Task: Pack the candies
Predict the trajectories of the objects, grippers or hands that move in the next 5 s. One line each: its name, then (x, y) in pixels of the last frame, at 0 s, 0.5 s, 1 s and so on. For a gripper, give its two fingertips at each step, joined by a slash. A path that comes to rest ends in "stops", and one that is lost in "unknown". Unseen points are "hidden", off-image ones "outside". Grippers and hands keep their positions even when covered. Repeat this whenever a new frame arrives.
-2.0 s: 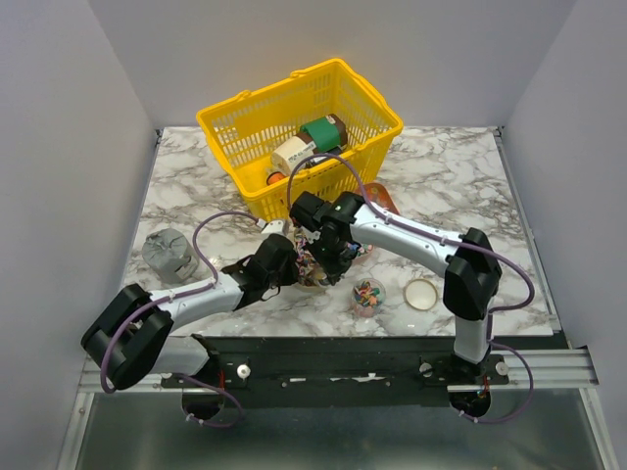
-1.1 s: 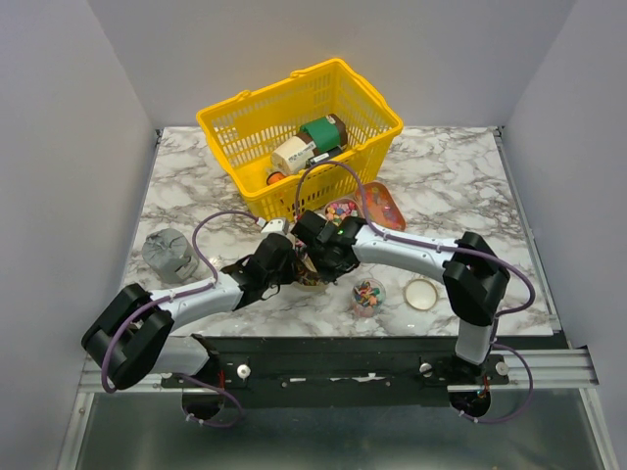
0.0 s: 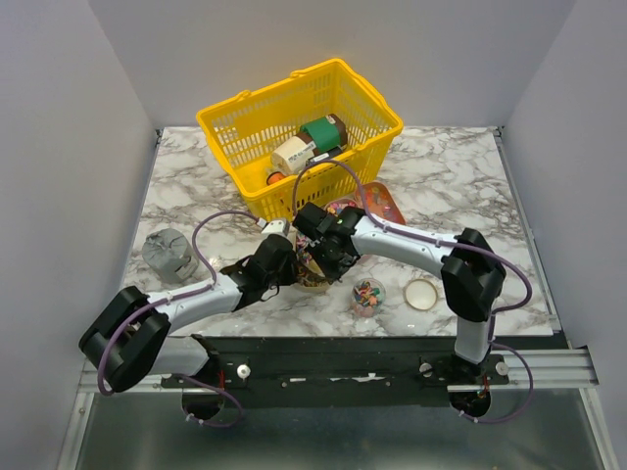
metal scoop: (315, 264) (317, 264) (316, 264) (314, 262) (312, 259) (309, 258) (309, 258) (310, 258) (310, 258) (315, 250) (320, 249)
beige tray of lollipops: (312, 258) (313, 258) (312, 258) (311, 256) (309, 253) (306, 250) (306, 249) (306, 247) (307, 248) (310, 250) (313, 252)
robot's right gripper: (333, 280)/(334, 280) (330, 280)/(330, 280) (329, 282)/(329, 282) (326, 281)/(326, 281) (319, 276)/(319, 276) (320, 271)/(321, 271) (321, 270)/(321, 269) (321, 267)/(322, 267) (324, 269)/(324, 269) (328, 268)/(329, 268) (331, 262)/(331, 262)

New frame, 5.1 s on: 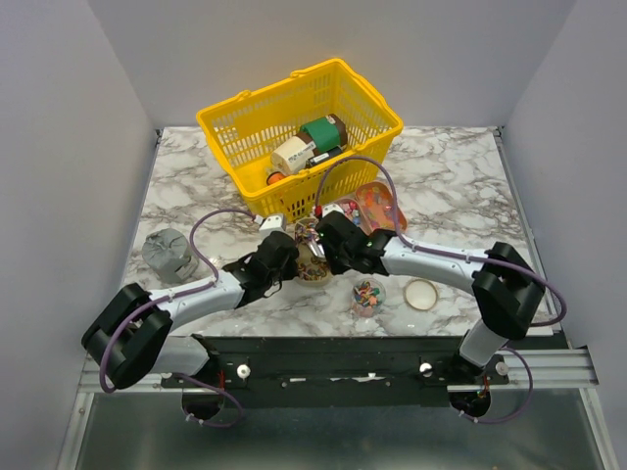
metal scoop: (320, 251) (330, 241) (357, 243) (389, 257) (393, 281) (392, 301) (388, 309) (390, 311) (389, 312) (386, 301) (401, 269)
robot's left gripper: (295, 263)/(295, 263) (285, 262)/(301, 261) (273, 255)/(303, 254) (268, 253)/(299, 252) stops
robot's right gripper: (332, 263)/(333, 263) (340, 256)/(340, 256) (365, 255)/(365, 255) (398, 274)/(399, 274) (404, 303)/(404, 303) (405, 318)/(406, 318) (401, 322)/(401, 322) (403, 324)/(403, 323) (403, 325)/(403, 325) (402, 313)/(402, 313) (409, 286)/(410, 286)

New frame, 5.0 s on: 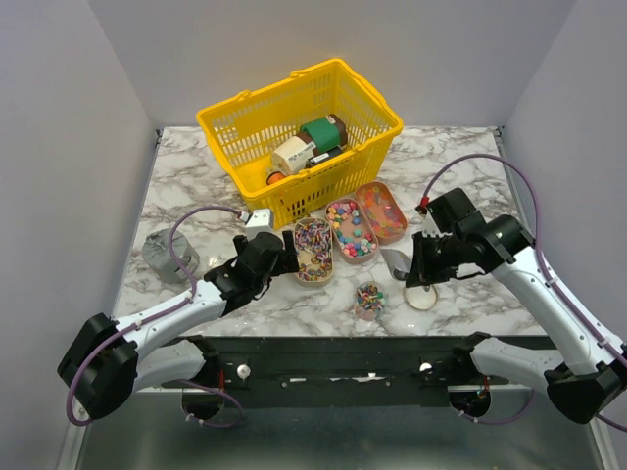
metal scoop: (402, 266) (424, 244) (421, 253) (424, 256) (424, 257) (424, 257) (424, 255) (426, 249) (426, 245) hidden (424, 246)
robot's left gripper: (264, 255)/(295, 253) (266, 246)/(297, 245) stops
robot's right gripper: (410, 284)/(410, 284) (425, 255)/(425, 255) (426, 246)/(429, 248) (419, 237)/(424, 239) (379, 267)/(379, 267) (373, 270)/(373, 270) (375, 282)/(375, 282) (373, 290)/(373, 290) (375, 287)/(375, 287) (388, 272)/(401, 272) (404, 300)/(415, 301)

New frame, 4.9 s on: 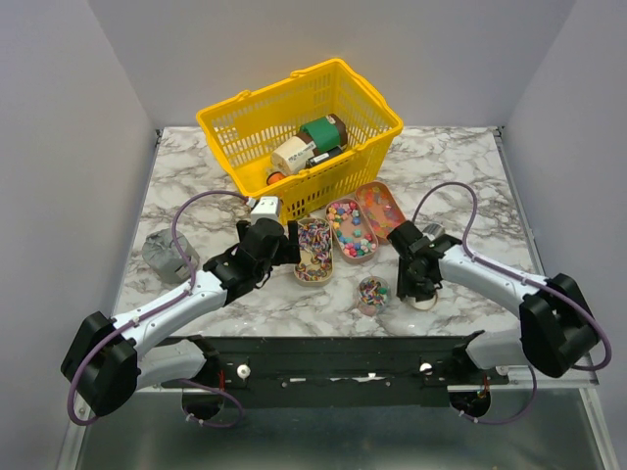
gold jar lid: (421, 294) (420, 301) (393, 255) (363, 259) (355, 277) (349, 279) (354, 286) (359, 265) (365, 280) (386, 281) (386, 283)
robot's left gripper: (265, 243)/(297, 244) (267, 241)/(299, 242) (295, 228)/(324, 238) (326, 201)/(339, 238) (348, 247)/(338, 282) (349, 266)/(341, 284) (351, 283)/(351, 283) (356, 264)/(356, 264) (362, 278)/(362, 278) (385, 280)/(385, 280) (385, 282)/(385, 282)
robot's right gripper: (403, 298)/(416, 299) (405, 297)/(405, 297) (381, 245)/(381, 245) (373, 273)/(373, 273) (366, 284)/(366, 284) (361, 282)/(361, 282) (360, 286)/(357, 279) (373, 243)/(386, 240) (394, 283)/(408, 284) (397, 288)/(411, 290) (400, 288)/(413, 290)

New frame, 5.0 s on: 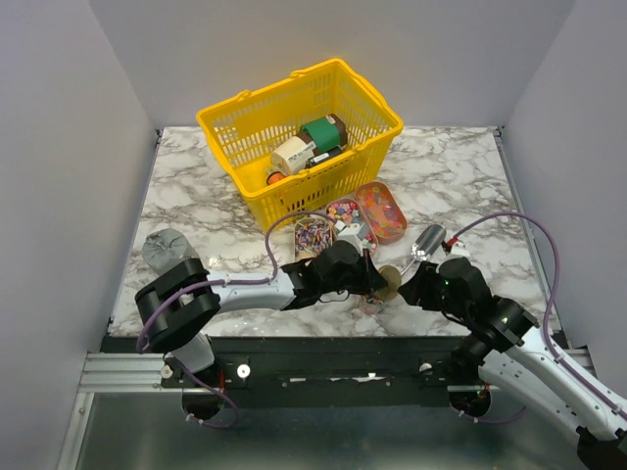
gold jar lid: (386, 283) (383, 279) (374, 286) (371, 287) (371, 285) (370, 284) (370, 285) (371, 288) (376, 290) stops
robot's left gripper: (385, 282)/(385, 282) (380, 278)/(380, 278) (373, 285)/(374, 285) (363, 287)/(376, 288) (354, 286)/(371, 289) (348, 284)/(368, 287) (347, 280)/(365, 284) (355, 282)/(365, 284) (362, 284)/(371, 286) stops
robot's right gripper: (400, 288)/(413, 290) (398, 288)/(411, 290) (394, 286)/(407, 288) (384, 287)/(397, 288) (383, 288)/(395, 289) (383, 285)/(395, 286) (383, 285)/(395, 285) (384, 284)/(395, 285) (389, 290)/(396, 290) stops

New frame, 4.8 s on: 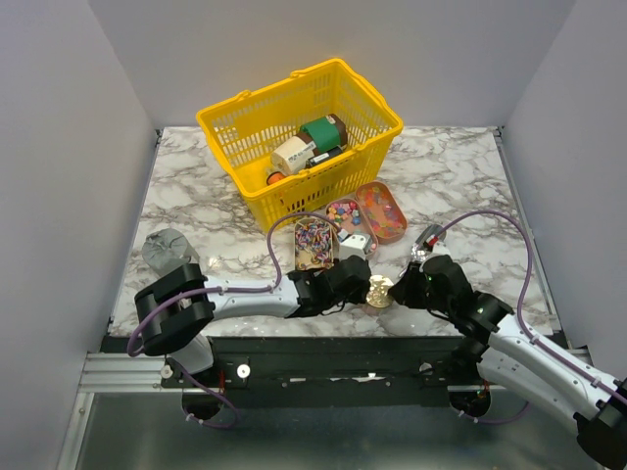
robot's left gripper: (365, 287)/(369, 288) (368, 283)/(370, 284) (365, 276)/(370, 277) (359, 273)/(378, 279) (361, 291)/(373, 296) (365, 290)/(375, 293) (345, 290)/(369, 300) (355, 293)/(380, 314) (357, 286)/(380, 309) (358, 281)/(380, 304) (357, 280)/(380, 302)
robot's right gripper: (390, 291)/(395, 291) (391, 290)/(396, 291) (389, 285)/(395, 286) (387, 285)/(398, 286) (386, 293)/(396, 293) (386, 287)/(391, 288) (389, 290)/(395, 291) (390, 278)/(402, 279) (389, 283)/(399, 284) (386, 285)/(394, 285) (386, 285)/(391, 286)

